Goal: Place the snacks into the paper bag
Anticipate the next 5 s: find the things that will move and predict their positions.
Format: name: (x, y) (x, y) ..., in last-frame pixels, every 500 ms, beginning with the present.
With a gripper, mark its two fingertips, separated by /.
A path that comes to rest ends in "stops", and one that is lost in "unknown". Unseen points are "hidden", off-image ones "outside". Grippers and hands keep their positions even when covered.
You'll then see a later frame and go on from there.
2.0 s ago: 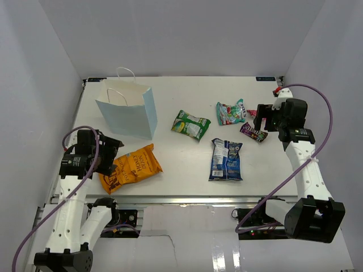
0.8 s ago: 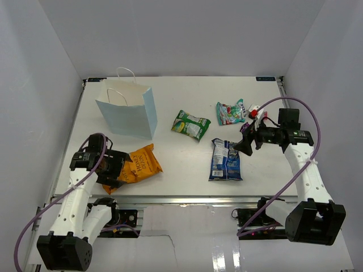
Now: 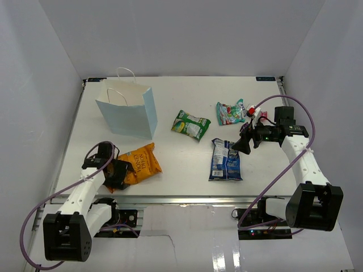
orange Honey Dijon chip bag: (131, 168) (126, 162) (115, 137) (104, 110) (112, 70) (112, 47) (118, 47) (119, 47) (114, 50) (114, 61) (114, 63)
robot's left gripper: (128, 185)/(132, 171) (123, 167)/(124, 166) (110, 146)/(110, 146) (102, 119)/(102, 119) (105, 76)/(105, 76) (108, 54)/(108, 54) (107, 55)/(107, 55) (114, 55)/(114, 55) (107, 56)/(107, 56) (109, 67)/(109, 67) (108, 68)/(108, 68)

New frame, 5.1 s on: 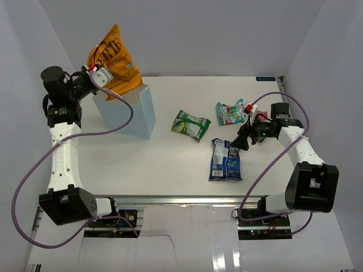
orange Honey Dijon chip bag: (113, 64) (117, 61) (119, 61) (117, 62) (114, 63) (115, 70) (120, 92) (119, 102) stops
green snack packet: (191, 125) (191, 125) (191, 125) (191, 125) (191, 125) (191, 125) (191, 125) (191, 125) (191, 125) (191, 128) (192, 134)
robot's left gripper: (108, 68)/(108, 68) (111, 64)/(111, 64) (113, 63)/(113, 63) (112, 66)/(112, 66) (107, 65)/(107, 65) (109, 71)/(109, 71) (104, 69)/(110, 77) (90, 69)/(113, 83) (119, 143)/(129, 136) (131, 163)/(133, 150) (136, 164)/(137, 150)
robot's right gripper: (231, 144)/(237, 133) (231, 145)/(237, 134) (231, 143)/(238, 133) (231, 142)/(238, 132) (231, 140)/(238, 130) (231, 140)/(238, 131) (231, 141)/(238, 131) (222, 143)/(229, 132) (192, 131)/(197, 117) (191, 132)/(196, 121) (193, 137)/(193, 137)

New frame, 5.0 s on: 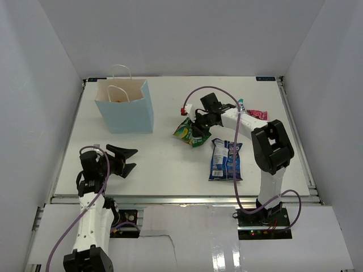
green snack packet: (192, 133) (189, 153) (186, 164) (182, 154) (172, 124) (146, 65) (124, 61) (123, 70) (117, 76) (117, 78) (118, 89)
robot's left gripper: (135, 164)/(137, 150) (157, 161)/(164, 149) (171, 163)/(178, 154) (177, 154)/(177, 154) (169, 121)/(169, 121) (142, 59)/(142, 59) (121, 60)/(121, 60) (111, 65)/(111, 65) (107, 70)/(107, 70) (107, 72)/(107, 72) (97, 68)/(112, 79)
robot's right gripper: (193, 136)/(193, 135) (192, 159)/(192, 158) (189, 165)/(189, 165) (188, 166)/(188, 159) (197, 143)/(199, 129) (206, 142)/(209, 128) (209, 140)/(212, 127) (210, 140)/(213, 128) (211, 141)/(214, 128) stops

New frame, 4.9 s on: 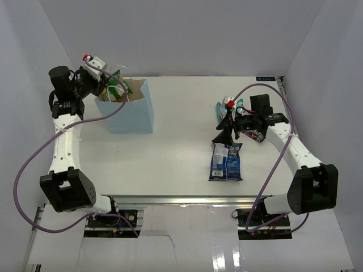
green snack packet: (117, 86) (120, 99) (121, 102) (121, 102) (121, 102) (121, 102) (121, 102) (121, 102) (121, 102) (121, 102) hidden
dark blue snack bag: (226, 160) (226, 160) (226, 160) (226, 160) (227, 159) (228, 153) (205, 121) (151, 72) (123, 66) (113, 76) (112, 84)
robot's left gripper: (102, 73)/(109, 78) (83, 64)/(107, 73) (104, 130)/(119, 125) (133, 160)/(139, 151) (137, 163)/(141, 154) stops
robot's right gripper: (213, 140)/(216, 128) (217, 137)/(224, 128) (234, 134)/(247, 133) (227, 152)/(238, 155) (230, 149)/(233, 149) (230, 139)/(231, 139) (208, 109)/(208, 109) (157, 45)/(158, 45) (129, 55)/(129, 55) (117, 62)/(118, 62) (118, 67)/(129, 60)

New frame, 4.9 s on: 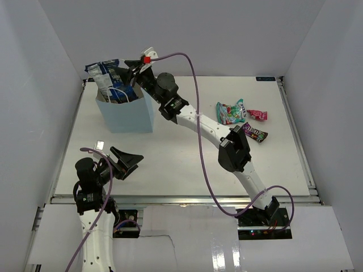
dark blue snack bag: (111, 82) (115, 89) stops
purple and brown M&M's packet: (254, 132) (254, 132) (254, 132) (254, 132) (254, 132) (254, 132) (247, 130) (215, 114) (149, 81) (129, 86) (131, 97)
robot's right gripper: (117, 67)/(126, 61) (137, 68)/(148, 55) (216, 103)/(229, 96) (250, 136)/(257, 127) (252, 138)/(258, 130) (252, 133)/(258, 125) (250, 133)/(251, 133) (215, 117)/(215, 117) (139, 64)/(140, 64) (124, 79)/(130, 72) (170, 72)/(180, 60)

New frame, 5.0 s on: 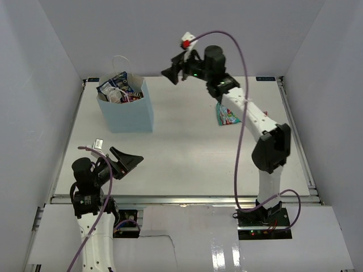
teal candy bag: (231, 113) (231, 113) (231, 113) (224, 122) (214, 139) (204, 150) (200, 150) (189, 131) (163, 92) (134, 56) (130, 69)
robot's left gripper: (135, 164)/(142, 157) (136, 164)/(142, 156) (136, 164)/(142, 156) (137, 160)/(142, 151) (163, 162)/(171, 154) (186, 152)/(196, 147) (190, 152)/(192, 151) (184, 141)/(185, 141) (155, 93)/(156, 94) (114, 53)/(115, 55) (112, 57)/(114, 58)
robot's right gripper: (162, 72)/(171, 60) (227, 103)/(243, 99) (234, 113)/(247, 112) (234, 118)/(235, 117) (227, 133)/(227, 133) (212, 148)/(213, 147) (208, 146)/(209, 146) (205, 148)/(207, 140) (210, 137)/(212, 124) (216, 139)/(219, 127) (223, 139)/(226, 129)

